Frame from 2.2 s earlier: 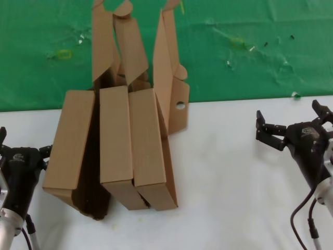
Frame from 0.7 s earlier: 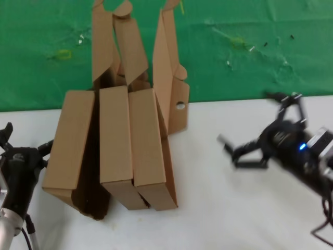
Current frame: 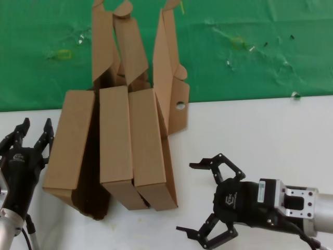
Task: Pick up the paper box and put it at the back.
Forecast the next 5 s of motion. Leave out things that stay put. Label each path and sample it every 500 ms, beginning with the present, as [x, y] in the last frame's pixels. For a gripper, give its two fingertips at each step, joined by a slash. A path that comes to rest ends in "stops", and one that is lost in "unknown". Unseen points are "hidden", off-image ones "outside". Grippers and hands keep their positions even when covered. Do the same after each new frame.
brown cardboard box with open lid: [158, 122] [158, 122] [158, 122] [158, 120] [176, 103] [235, 51] [243, 36] [235, 32] [222, 37] [226, 36] [221, 41]
robot's left gripper: [27, 124]/[50, 123] [34, 123]/[44, 122] [37, 122]/[41, 122] stops
robot's right gripper: [180, 222]/[194, 161] [167, 218]/[177, 167] [159, 209]/[166, 177] [160, 200]/[163, 187] [171, 187]/[172, 182] [231, 128]/[232, 124] [270, 88]/[271, 84] [236, 83]/[236, 80] [226, 89]/[227, 86] [226, 86]/[226, 83] [222, 91]/[222, 87]

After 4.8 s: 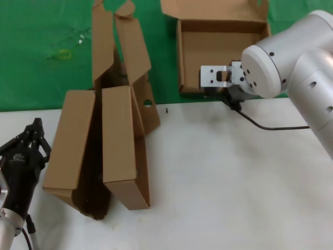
brown cardboard box with open lid: [221, 39] [220, 46] [220, 50] stops
robot's left gripper: [37, 122]/[41, 122] [37, 122]/[41, 122] [37, 122]/[41, 122] [37, 122]/[41, 122] [37, 122]/[41, 122] [37, 122]/[41, 122] [33, 123]/[45, 122] [21, 125]/[55, 125] [12, 128]/[62, 127] [6, 131]/[66, 129] [6, 131]/[66, 130]
robot's right gripper: [222, 88]/[222, 85] [222, 94]/[222, 91] [223, 95]/[223, 88] [212, 82]/[214, 65] [183, 17]/outside outside [166, 11]/outside [182, 33]/outside [209, 57]/[264, 29] [242, 89]/[297, 73] [261, 111]/[317, 101]

